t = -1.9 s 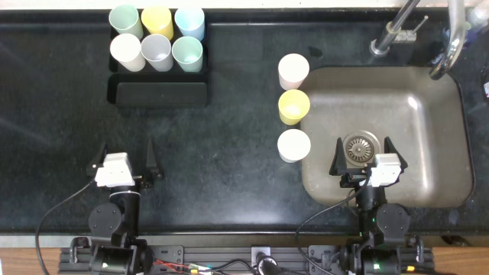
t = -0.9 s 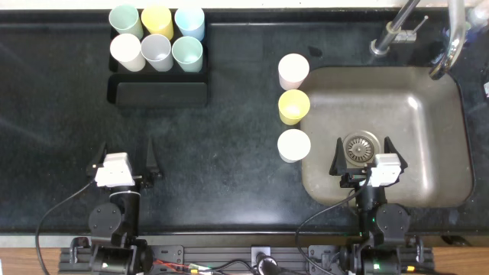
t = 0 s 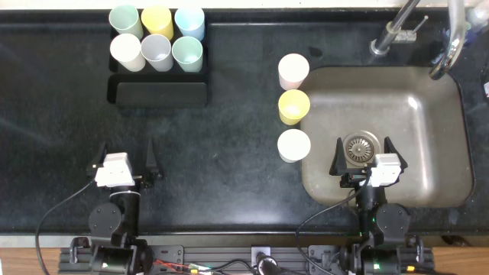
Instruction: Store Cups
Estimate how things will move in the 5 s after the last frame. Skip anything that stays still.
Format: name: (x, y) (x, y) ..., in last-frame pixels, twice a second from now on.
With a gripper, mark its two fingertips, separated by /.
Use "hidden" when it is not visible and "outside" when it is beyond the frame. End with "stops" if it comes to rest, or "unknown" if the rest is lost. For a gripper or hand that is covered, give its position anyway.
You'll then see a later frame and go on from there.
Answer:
robot's left gripper: (105, 141)/(148, 138) (105, 141)/(148, 138) (105, 141)/(148, 138) (105, 141)/(148, 138) (105, 141)/(147, 137) (106, 141)/(148, 138) (120, 140)/(158, 138) (147, 80)/(188, 74) (232, 74)/(271, 84) (248, 54)/(287, 64) (254, 57)/(290, 67)

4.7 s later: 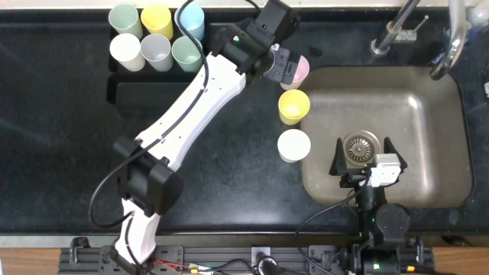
pink cup: (293, 72) (293, 72) (293, 72) (293, 72) (290, 68) (263, 64) (190, 70) (141, 76) (123, 77) stops
robot's left gripper: (251, 53)/(289, 62) (253, 57)/(288, 66) (254, 54)/(289, 61) (255, 57)/(283, 62) (273, 57)/(274, 57) (263, 61)/(264, 61) (161, 56)/(162, 56) (98, 84)/(98, 84) (99, 83)/(99, 83) (98, 77)/(98, 77) (100, 82)/(100, 81)

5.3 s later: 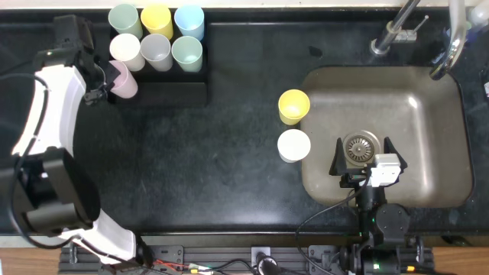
yellow cup: (293, 107) (293, 107) (293, 107) (293, 107) (293, 107) (293, 107) (293, 107) (293, 107) (269, 99) (245, 90) (179, 93)
robot's left gripper: (102, 83)/(102, 83) (101, 85)/(102, 85) (93, 99)/(115, 74) (87, 100)/(113, 71) (170, 62)/(210, 54) (244, 92)/(280, 103) (251, 96)/(285, 108) (258, 98)/(291, 110) (276, 103)/(276, 103) (258, 97)/(258, 97) (130, 93)/(130, 93)

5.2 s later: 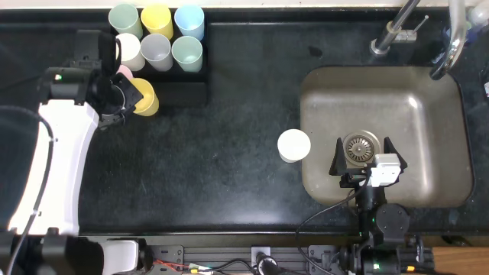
yellow cup: (141, 97) (154, 83) (155, 81) (153, 82) (151, 82) (150, 83) stops
robot's left gripper: (125, 104)/(125, 104) (138, 91)/(138, 91) (141, 89)/(141, 89) (142, 92)/(142, 92) (138, 89)/(138, 89) (137, 91)/(137, 91) (141, 92)/(141, 92) (134, 99)/(147, 84) (130, 94)/(154, 71) (211, 61)/(251, 57) (259, 100)/(298, 113)

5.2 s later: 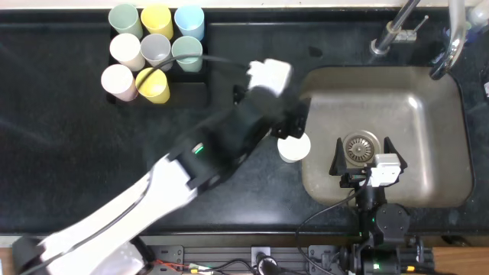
robot's left gripper: (264, 81)/(307, 93) (165, 89)/(197, 98) (103, 125)/(134, 121) (111, 145)/(138, 134) (111, 144)/(144, 135) stops
robot's right gripper: (342, 140)/(387, 139) (342, 140)/(387, 139) (342, 140)/(387, 139) (342, 140)/(387, 139) (342, 140)/(387, 139) (342, 140)/(387, 139) (342, 140)/(387, 139) (343, 140)/(387, 139) (347, 147)/(389, 151) (308, 144)/(350, 146) (291, 142)/(329, 144)

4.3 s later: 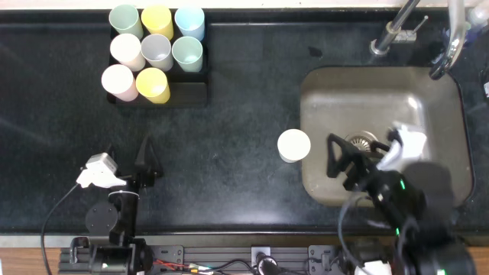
white cup: (293, 146) (293, 146) (293, 146) (293, 146) (293, 146) (293, 146) (281, 124) (268, 102) (251, 82) (216, 73) (180, 63)
robot's right gripper: (331, 141)/(373, 145) (290, 138)/(331, 139) (305, 137)/(346, 144) (301, 133)/(340, 138) (301, 137)/(338, 142) (298, 143)/(333, 146) (303, 150)/(332, 151) (315, 147)/(315, 147) (261, 72)/(262, 72) (195, 66)/(195, 66) (201, 62)/(201, 61)

